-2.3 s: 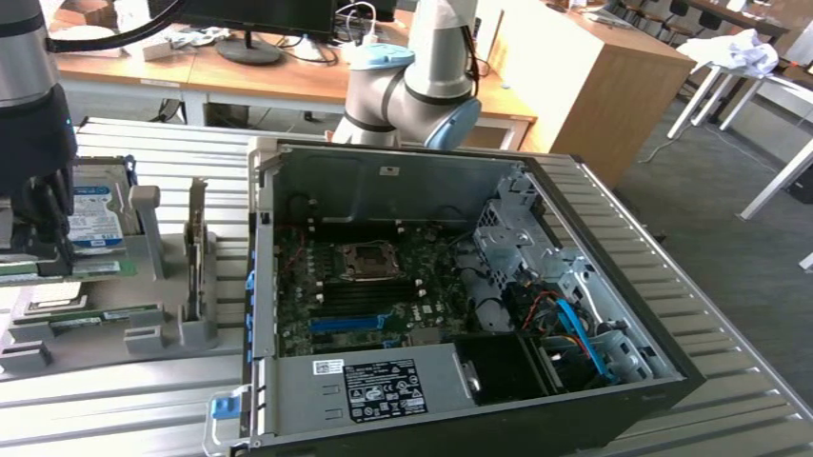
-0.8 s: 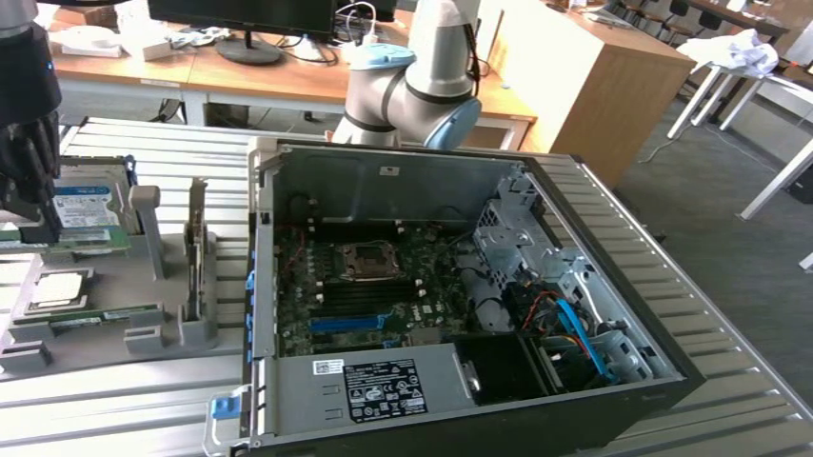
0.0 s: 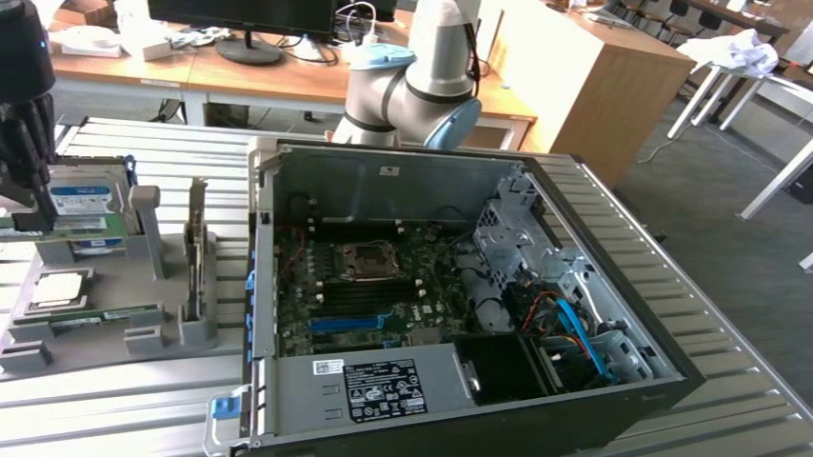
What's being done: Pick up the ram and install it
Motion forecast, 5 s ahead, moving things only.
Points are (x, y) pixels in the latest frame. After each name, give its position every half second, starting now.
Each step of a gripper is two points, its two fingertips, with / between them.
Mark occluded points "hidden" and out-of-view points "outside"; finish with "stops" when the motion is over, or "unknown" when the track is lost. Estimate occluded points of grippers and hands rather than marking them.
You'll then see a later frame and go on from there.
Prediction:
green RAM stick: (32, 227) (28, 219) (25, 212) (21, 204) (17, 197) (14, 193) (14, 192) (17, 192) (23, 192) (32, 192) (42, 193)
black robot gripper: (34, 230)/(38, 225) (30, 222)/(34, 217) (27, 215)/(31, 209) (24, 207)/(28, 202) (21, 200)/(24, 195) (18, 195)/(22, 190) (18, 194)/(22, 189) (22, 194)/(25, 189) (29, 194)/(32, 189) (39, 194)/(42, 189) (50, 194)/(53, 189)

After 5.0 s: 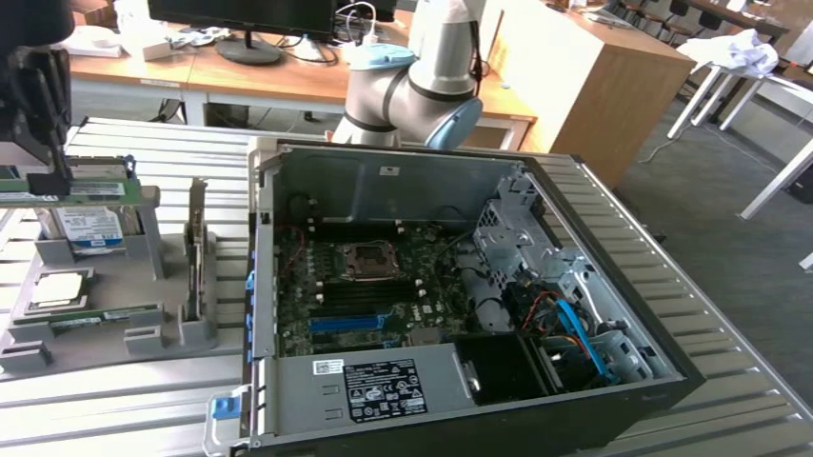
green RAM stick: (42, 193) (54, 193) (66, 193) (77, 194) (89, 194) (101, 194) (112, 194) (124, 194) (136, 195) (149, 196) (161, 196)
black robot gripper: (50, 194)/(53, 189) (62, 194)/(66, 189) (75, 194)/(79, 189) (88, 195)/(91, 190) (100, 195)/(104, 190) (113, 196)/(116, 190) (125, 196)/(128, 190) (137, 196)/(140, 191) (150, 197)/(152, 191) (162, 197)/(165, 192) (174, 197)/(176, 192)

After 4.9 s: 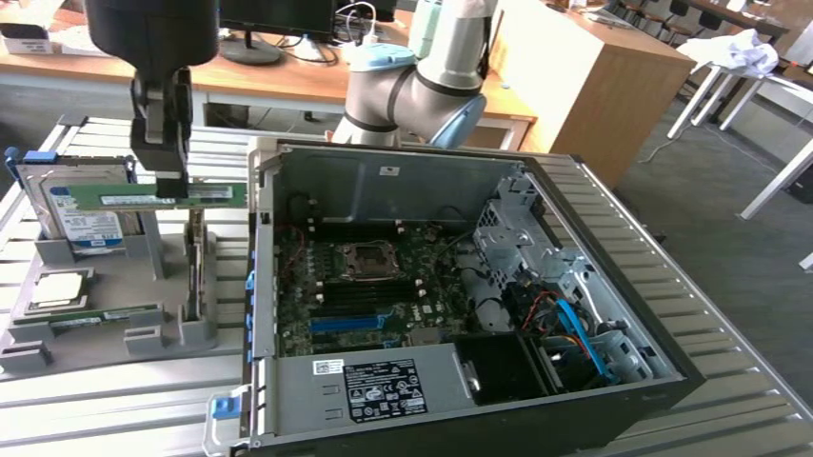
green RAM stick: (159, 196) (171, 196) (182, 196) (194, 196) (206, 197) (219, 197) (231, 198) (244, 198) (257, 199) (269, 199) (281, 200)
black robot gripper: (171, 197)/(174, 192) (183, 197)/(186, 192) (195, 197)/(197, 192) (207, 198)/(209, 193) (219, 198)/(220, 193) (231, 198)/(232, 193) (244, 199)/(245, 193) (257, 199)/(258, 194) (269, 199)/(271, 194) (282, 199)/(283, 194) (294, 200)/(295, 195)

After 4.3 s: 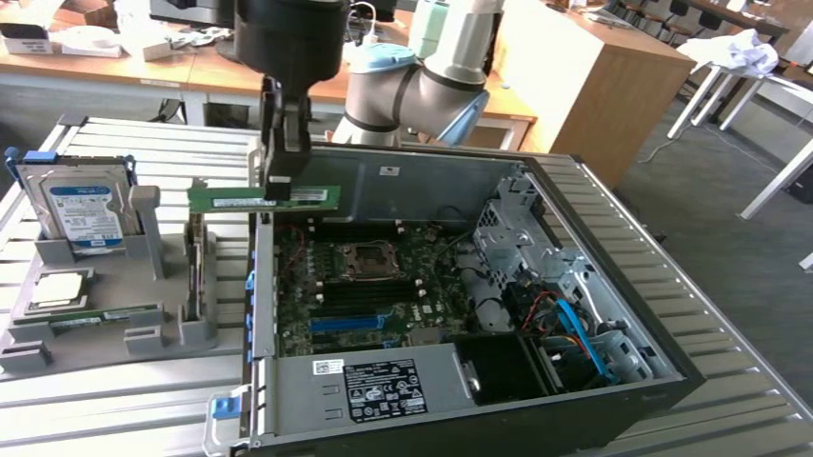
green RAM stick: (264, 199) (276, 200) (288, 200) (300, 201) (312, 201) (324, 201) (337, 202) (349, 202) (360, 202) (371, 203) (382, 203)
black robot gripper: (277, 199)/(278, 194) (289, 200)/(290, 195) (301, 200)/(302, 195) (314, 201)/(314, 196) (326, 201)/(326, 196) (338, 201)/(338, 196) (351, 202)/(351, 197) (363, 202)/(363, 197) (376, 202)/(374, 197) (388, 202)/(386, 197) (399, 203)/(398, 198)

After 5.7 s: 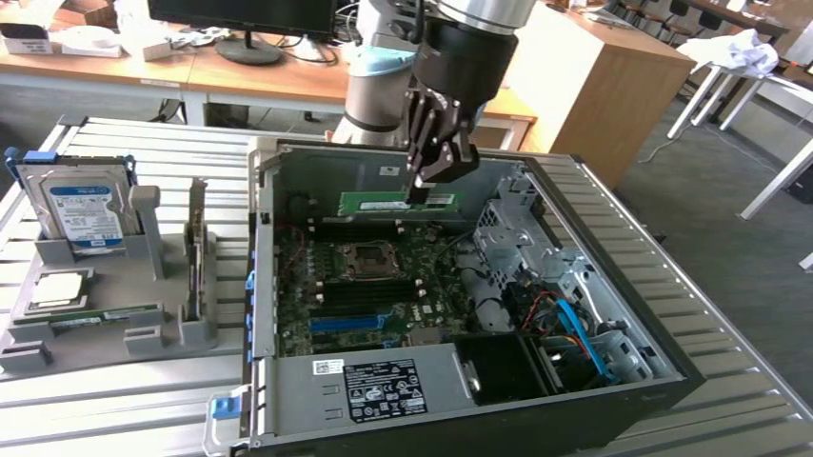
green RAM stick: (399, 203) (411, 204) (423, 204) (434, 204) (446, 204) (458, 204) (468, 204) (473, 204) (478, 204) stops
black robot gripper: (417, 203)/(415, 198) (429, 203)/(427, 198) (440, 203)/(439, 198) (452, 204)/(451, 199) (464, 205)/(462, 199) (476, 205)/(474, 200) (486, 206)/(484, 201) (491, 206)/(488, 201) (495, 206)/(493, 201) stops

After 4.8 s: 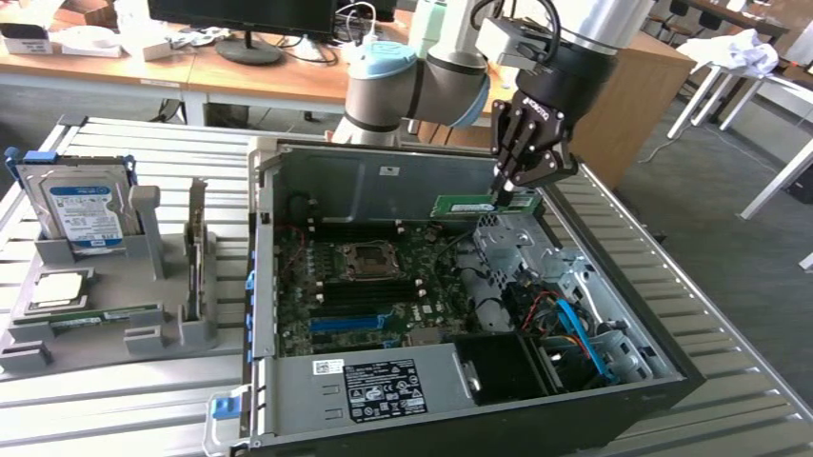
green RAM stick: (484, 204) (484, 204) (480, 206) (476, 207) (473, 209) (470, 210) (467, 212) (464, 213) (462, 215) stops
black robot gripper: (502, 206)/(499, 201) (502, 206)/(499, 201) (498, 206)/(495, 201) (493, 207)/(489, 202) (490, 209)/(485, 204) (486, 211)/(481, 206) (482, 213)/(477, 208) (480, 214)/(475, 209) stops

